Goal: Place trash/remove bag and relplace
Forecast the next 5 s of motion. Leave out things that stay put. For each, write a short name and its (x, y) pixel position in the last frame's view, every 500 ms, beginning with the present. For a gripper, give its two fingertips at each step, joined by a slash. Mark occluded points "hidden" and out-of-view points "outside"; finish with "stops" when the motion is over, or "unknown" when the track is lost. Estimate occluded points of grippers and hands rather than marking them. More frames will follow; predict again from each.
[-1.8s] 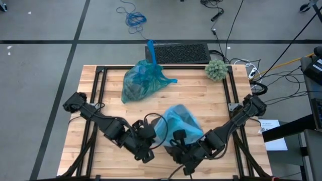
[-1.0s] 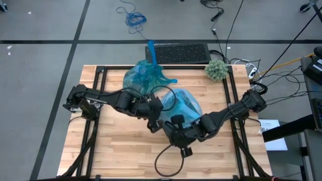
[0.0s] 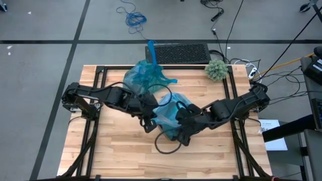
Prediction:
light blue empty trash bag: (174, 114) (175, 116) (174, 117) (173, 118) (173, 120) (172, 121) (171, 122) (170, 123) stops
small brown trash bin: (174, 124) (174, 124) (173, 124) (173, 124) (172, 124) (171, 124) (169, 124) (168, 124) stops
robot's left gripper: (156, 116)/(156, 116) (153, 122)/(153, 122) (151, 127)/(151, 127) (151, 127)/(151, 127) (151, 127)/(151, 127) (150, 128)/(150, 128) (146, 130)/(146, 130) (147, 136)/(147, 136) (148, 143)/(148, 143) stops
robot's right gripper: (176, 130)/(179, 124) (174, 138)/(174, 138) (174, 142)/(174, 140) (175, 135)/(177, 128) (172, 145)/(172, 144) (171, 149)/(171, 149) (171, 149)/(171, 149) (172, 155)/(172, 154) (170, 152)/(171, 147) (171, 148)/(171, 148) (169, 153)/(169, 153)

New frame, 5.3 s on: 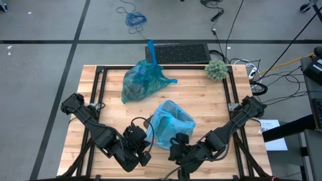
robot's right gripper: (169, 158)/(169, 158) (171, 153)/(171, 147) (170, 152)/(170, 152) (170, 154)/(170, 154) (170, 160)/(170, 157) (171, 154)/(171, 150) (172, 151)/(172, 151) (169, 147)/(169, 147) (170, 157)/(170, 155) (171, 141)/(171, 133) (170, 135)/(170, 127)

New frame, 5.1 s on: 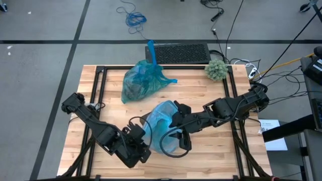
small brown trash bin: (164, 125) (164, 126) (164, 126) (164, 126) (164, 127) (164, 127) (164, 127) (165, 128) (166, 128) (168, 129) (169, 130)
robot's left gripper: (144, 142)/(148, 146) (139, 128)/(144, 133) (144, 113)/(149, 118) (144, 113)/(148, 118) (146, 115)/(150, 120) (143, 114)/(143, 114) (140, 113)/(140, 113) (141, 119)/(141, 119) (142, 119)/(142, 119) (144, 118)/(144, 118) (144, 117)/(144, 117)
robot's right gripper: (169, 135)/(170, 127) (170, 135)/(170, 127) (169, 133)/(169, 125) (168, 130)/(168, 122) (168, 129)/(168, 121) (169, 128)/(169, 120) (171, 124)/(171, 116) (174, 113)/(176, 106) (183, 114)/(185, 109) (182, 118)/(183, 117) (184, 117)/(184, 117)

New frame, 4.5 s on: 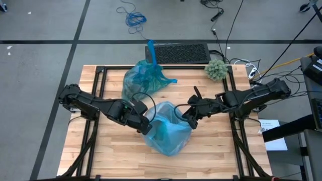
light blue empty trash bag: (168, 128) (169, 129) (170, 131) (170, 131) (172, 131) stops
small brown trash bin: (168, 129) (169, 130) (170, 132) (170, 132) (172, 132) stops
robot's left gripper: (144, 118)/(144, 118) (144, 117)/(144, 117) (145, 117)/(145, 117) (146, 123)/(146, 123) (148, 122)/(148, 122) (148, 120)/(148, 120) (151, 116)/(151, 116) (151, 125)/(151, 125) (148, 127)/(151, 129) (146, 124)/(148, 126) (146, 128)/(146, 128)
robot's right gripper: (182, 118)/(183, 117) (184, 117)/(184, 117) (186, 114)/(187, 112) (186, 109)/(186, 109) (186, 110)/(186, 110) (186, 110)/(186, 110) (190, 111)/(190, 111) (191, 111)/(191, 111) (191, 112)/(191, 111) (192, 113)/(191, 111) (191, 117)/(191, 115)

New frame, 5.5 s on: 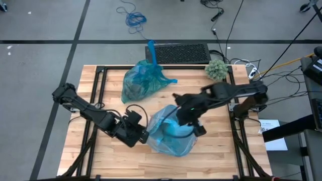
robot's left gripper: (146, 128)/(146, 128) (137, 113)/(137, 113) (131, 105)/(131, 105) stops
robot's right gripper: (181, 125)/(180, 124) (172, 127)/(172, 127) (170, 133)/(170, 133) (168, 123)/(168, 123) (169, 125)/(169, 125) (174, 125)/(174, 125) (172, 129)/(172, 129) (174, 132)/(174, 132) (171, 127)/(171, 127) (172, 129)/(172, 129) (172, 131)/(172, 131)

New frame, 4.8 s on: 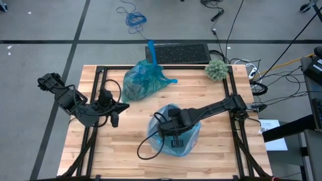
robot's left gripper: (130, 106)/(130, 106) (129, 107)/(129, 107) (133, 114)/(134, 115) (144, 117)/(147, 122) (151, 122)/(153, 127) (152, 124)/(152, 125) (149, 124)/(149, 124) (150, 126)/(150, 127) (150, 126)/(150, 126) (150, 125)/(150, 125) (149, 128)/(149, 128)

